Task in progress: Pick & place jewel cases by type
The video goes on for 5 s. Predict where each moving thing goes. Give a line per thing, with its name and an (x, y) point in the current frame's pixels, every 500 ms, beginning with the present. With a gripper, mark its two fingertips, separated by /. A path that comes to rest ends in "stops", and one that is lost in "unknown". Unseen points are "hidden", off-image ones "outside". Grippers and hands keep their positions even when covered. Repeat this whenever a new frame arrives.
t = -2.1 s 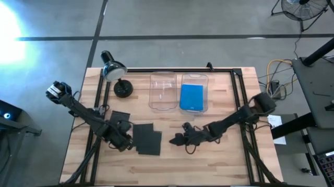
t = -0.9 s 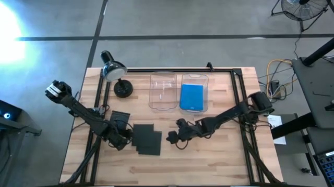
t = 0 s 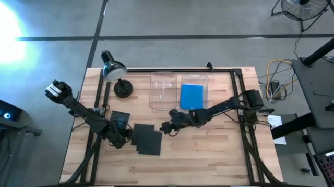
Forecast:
black jewel case: (143, 135) (143, 135) (144, 136) (147, 137) (149, 137) (151, 132) (161, 110) (165, 90) (162, 91) (161, 94) (162, 96)
robot's left gripper: (133, 134)/(136, 134) (134, 135)/(137, 135) (135, 136)/(137, 136) (138, 135)/(140, 136) (141, 135)/(143, 136) (139, 130)/(140, 131) (135, 121)/(136, 121) (136, 118)/(137, 119) (137, 115)/(138, 114) (139, 117)/(140, 117) (137, 130)/(138, 132)
robot's right gripper: (159, 129)/(165, 127) (152, 132)/(158, 129) (147, 133)/(153, 130) (147, 135)/(151, 133) (147, 136)/(149, 135) (152, 136)/(152, 136) (165, 104)/(165, 104) (167, 93)/(167, 93) (162, 89)/(164, 89) (173, 88)/(177, 85) (168, 122)/(172, 119)

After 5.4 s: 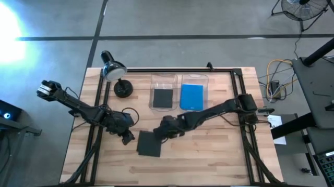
black jewel case: (150, 144) (150, 144) (148, 146) (150, 147) (157, 147) (156, 151) (153, 153) (154, 148) (159, 119) (163, 96) (163, 99)
black jewel case: (149, 142) (149, 142) (148, 144) (150, 145) (174, 146) (188, 146) (192, 145) stops
robot's left gripper: (134, 137)/(135, 139) (138, 141)/(139, 143) (138, 143)/(139, 145) (141, 145)/(142, 147) (148, 144)/(149, 146) (148, 143)/(149, 145) (145, 142)/(147, 145) (141, 142)/(142, 144) (136, 130)/(137, 132) (123, 125)/(125, 127) (122, 126)/(124, 128)
robot's right gripper: (158, 137)/(163, 137) (160, 145)/(165, 144) (154, 146)/(159, 146) (155, 145)/(160, 145) (153, 143)/(158, 142) (154, 143)/(159, 141) (156, 144)/(158, 143) (157, 144)/(157, 144) (166, 97)/(166, 97) (166, 90)/(166, 90) (167, 86)/(170, 86)

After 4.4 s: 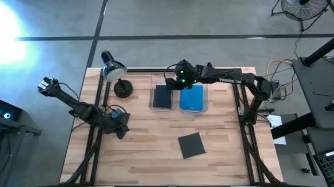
glossy black jewel case: (118, 123) (118, 123) (118, 123) (119, 122) (120, 122) (128, 126) (138, 131) (138, 131) stops
robot's left gripper: (127, 127)/(129, 129) (122, 125)/(124, 127) (125, 128)/(127, 129) (130, 128)/(132, 129) (125, 121)/(127, 123) (127, 125)/(129, 127) (146, 134)/(148, 136) (126, 129)/(129, 131) (125, 129)/(128, 129) (128, 134)/(131, 135) (135, 124)/(137, 125)
robot's right gripper: (168, 89)/(169, 89) (166, 88)/(169, 88) (165, 97)/(168, 94) (166, 106)/(169, 103) (166, 106)/(169, 103) (166, 106)/(169, 103) (168, 112)/(170, 109) (163, 136)/(165, 135) (148, 142)/(153, 141) (147, 137)/(154, 136) (150, 143)/(157, 142)

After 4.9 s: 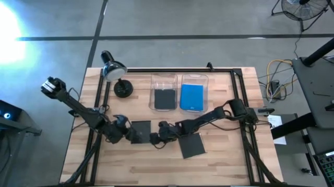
glossy black jewel case: (141, 132) (141, 132) (141, 135) (141, 141) (142, 143) (143, 143) (144, 144) (144, 144) (146, 148) (150, 156) (152, 156)
robot's left gripper: (134, 131)/(136, 132) (134, 116)/(137, 117) (136, 119)/(138, 120) (130, 131)/(132, 132) (130, 138)/(132, 139) (133, 139)/(135, 140) (130, 135)/(132, 136) (134, 137)/(136, 139) (139, 141)/(141, 142) (140, 153)/(141, 154) (144, 152)/(145, 154)
robot's right gripper: (150, 141)/(157, 140) (148, 143)/(155, 142) (146, 148)/(153, 147) (147, 149)/(154, 148) (147, 148)/(154, 148) (149, 152)/(156, 151) (150, 152)/(157, 151) (150, 152)/(157, 151) (152, 156)/(159, 155) (155, 160)/(162, 157) (154, 159)/(161, 156)

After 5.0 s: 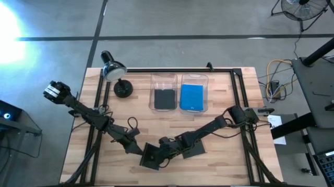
glossy black jewel case: (152, 156) (152, 158) (152, 159) (152, 161) (153, 161) (153, 160) (152, 160) (153, 161) (142, 161) (134, 162) (137, 164)
robot's left gripper: (144, 152)/(145, 154) (151, 156)/(151, 157) (146, 162)/(146, 163) (152, 161)/(151, 162) (153, 160)/(152, 162) (151, 157)/(150, 158) (148, 153)/(148, 154) (147, 152)/(150, 154) (149, 149)/(151, 152) (127, 142)/(132, 145) (120, 155)/(125, 156)
robot's right gripper: (154, 159)/(161, 156) (153, 159)/(159, 156) (154, 162)/(160, 157) (153, 164)/(158, 158) (155, 166)/(159, 160) (155, 167)/(160, 161) (155, 166)/(160, 160) (155, 166)/(160, 160) (155, 165)/(160, 159) (153, 162)/(158, 158) (149, 162)/(155, 159)

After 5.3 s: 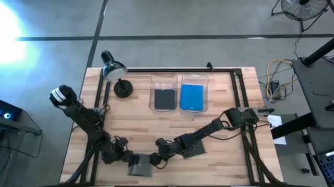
glossy black jewel case: (140, 165) (144, 169) (142, 170) (148, 166) (152, 168) (152, 170) (154, 155) (158, 102) (162, 97) (163, 99) (163, 99)
robot's left gripper: (129, 161)/(134, 162) (135, 161)/(140, 162) (136, 161)/(140, 162) (137, 160)/(141, 161) (139, 157)/(143, 158) (139, 157)/(143, 157) (138, 152)/(141, 154) (130, 143)/(134, 145) (129, 139)/(133, 140) (130, 139)/(134, 140) (132, 139)/(136, 140)
robot's right gripper: (149, 162)/(155, 159) (153, 169)/(159, 166) (151, 168)/(155, 162) (144, 156)/(148, 151) (152, 160)/(156, 155) (154, 159)/(155, 158) (155, 150)/(155, 150) (163, 100)/(164, 99) (168, 88)/(169, 88) (178, 86)/(185, 84) (202, 125)/(208, 120)

